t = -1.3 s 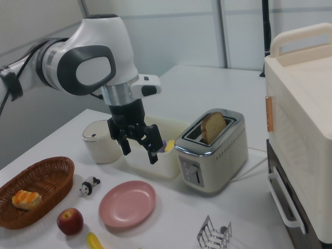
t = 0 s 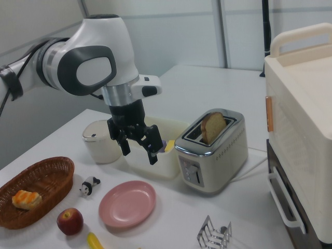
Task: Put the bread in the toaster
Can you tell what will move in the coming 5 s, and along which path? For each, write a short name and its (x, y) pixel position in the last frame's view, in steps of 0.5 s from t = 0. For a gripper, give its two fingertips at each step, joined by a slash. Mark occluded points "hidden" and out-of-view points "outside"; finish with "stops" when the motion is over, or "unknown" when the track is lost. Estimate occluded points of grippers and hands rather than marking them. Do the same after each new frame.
gripper: (154, 162)/(129, 154) (151, 162)/(127, 155) (166, 139)/(142, 132) (185, 138)/(163, 129) (202, 133)/(180, 124) (202, 131)/(181, 123) (193, 149)/(169, 141) (200, 184)/(174, 178) (212, 212)/(188, 208) (217, 223)/(206, 221) (214, 183)/(204, 182)

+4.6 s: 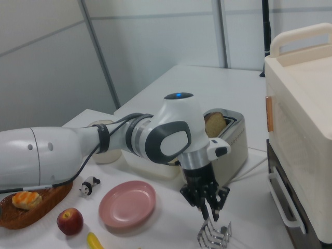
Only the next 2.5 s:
gripper: (217, 220)/(208, 219) (210, 169)/(200, 168) (211, 131)/(200, 129) (211, 136)/(199, 133) (213, 130)/(191, 125) (168, 139)/(145, 132)

